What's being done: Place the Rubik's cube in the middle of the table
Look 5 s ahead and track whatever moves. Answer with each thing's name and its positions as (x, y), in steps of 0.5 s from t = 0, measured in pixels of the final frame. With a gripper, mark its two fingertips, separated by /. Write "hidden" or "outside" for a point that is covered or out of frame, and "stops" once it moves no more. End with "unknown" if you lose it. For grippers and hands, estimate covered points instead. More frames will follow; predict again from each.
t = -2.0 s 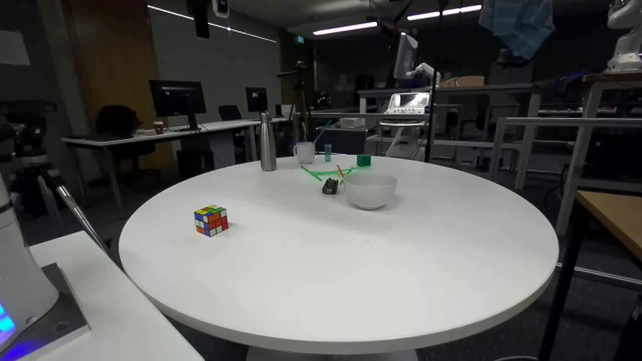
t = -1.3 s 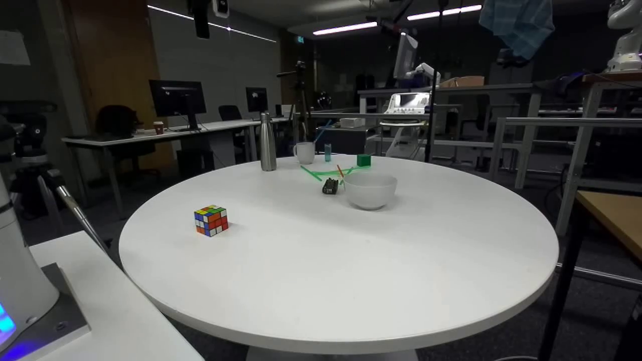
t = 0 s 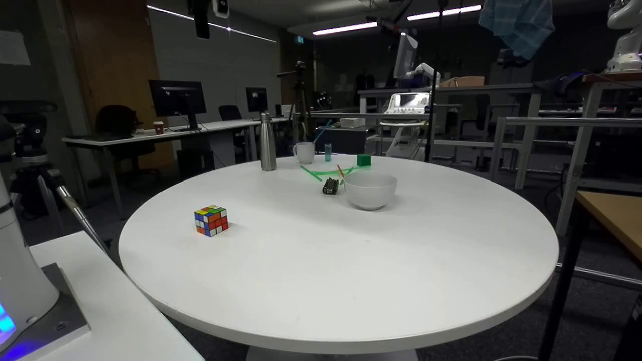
gripper: (223, 19)/(205, 40) (223, 20)/(206, 40) (252, 34)/(230, 50) (280, 42)/(254, 53) (285, 51)/(256, 55) (279, 69)/(250, 69) (278, 81)/(250, 80) (278, 82)/(250, 81) (278, 87)/(250, 84) (276, 122)/(249, 117) (261, 145)/(240, 133)

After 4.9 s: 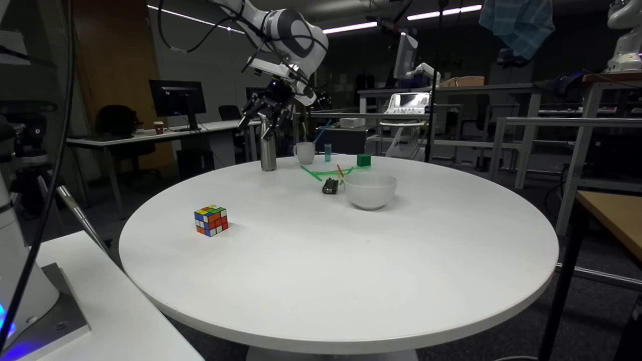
gripper: (263, 142)/(241, 131) (251, 160)/(232, 146) (250, 181)/(231, 167) (238, 191)/(220, 176) (227, 196)/(209, 180) (221, 197)/(204, 181) (224, 199)/(207, 186) (229, 202)/(208, 191) (231, 202)/(210, 191) (225, 205)/(204, 194) (218, 211)/(196, 200)

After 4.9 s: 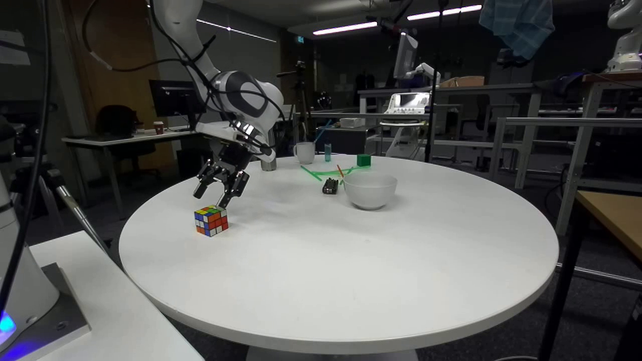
Rubik's cube: (211, 221) (211, 221) (211, 221) (211, 221) (211, 221) (211, 221) (211, 221) (212, 220) (216, 216) (219, 214) (220, 210)
gripper: (219, 210)/(198, 199) (217, 211)/(195, 200) (217, 211)/(195, 200) (217, 217)/(195, 205) (220, 223)/(196, 212) (223, 224)/(199, 214) (217, 225)/(202, 218) (219, 224)/(203, 217) (222, 221)/(208, 214) (226, 218)/(212, 212) (228, 217)/(214, 210)

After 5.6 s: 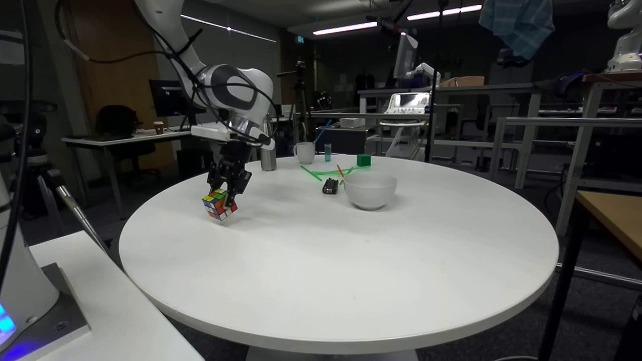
Rubik's cube: (220, 205) (238, 198) (249, 188) (258, 178) (258, 178) (258, 178) (265, 170) (272, 159) (276, 158) (280, 157) (284, 159)
gripper: (226, 209)/(213, 203) (245, 201)/(233, 197) (259, 192)/(247, 191) (264, 181)/(252, 181) (263, 181)/(252, 181) (263, 181)/(252, 181) (271, 171)/(259, 171) (279, 160)/(267, 159) (286, 157)/(273, 156) (286, 159)/(274, 157) (290, 161)/(278, 160)

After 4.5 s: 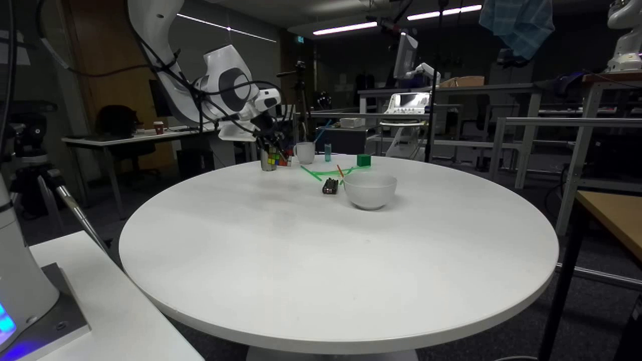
Rubik's cube: (280, 156) (283, 159) (288, 161) (292, 165) (292, 171) (291, 176) (291, 178) (293, 175) (297, 169) (297, 165) (293, 171)
gripper: (286, 159)/(274, 157) (290, 161)/(277, 159) (295, 163)/(283, 162) (298, 166)/(286, 165) (297, 174)/(285, 172) (297, 178)/(285, 177) (297, 179)/(285, 178) (297, 179)/(285, 178) (303, 170)/(291, 169) (303, 165)/(291, 164) (299, 172)/(287, 171)

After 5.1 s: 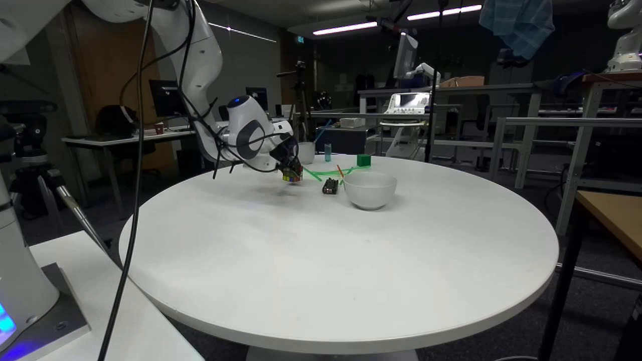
gripper: (298, 174)/(287, 172) (298, 176)/(286, 175) (297, 178)/(285, 176) (297, 178)/(286, 176) (297, 178)/(286, 176) (297, 178)/(285, 176) (299, 178)/(281, 175) (300, 176)/(282, 172) (303, 169)/(286, 165) (316, 147)/(298, 144) (317, 127)/(300, 126)

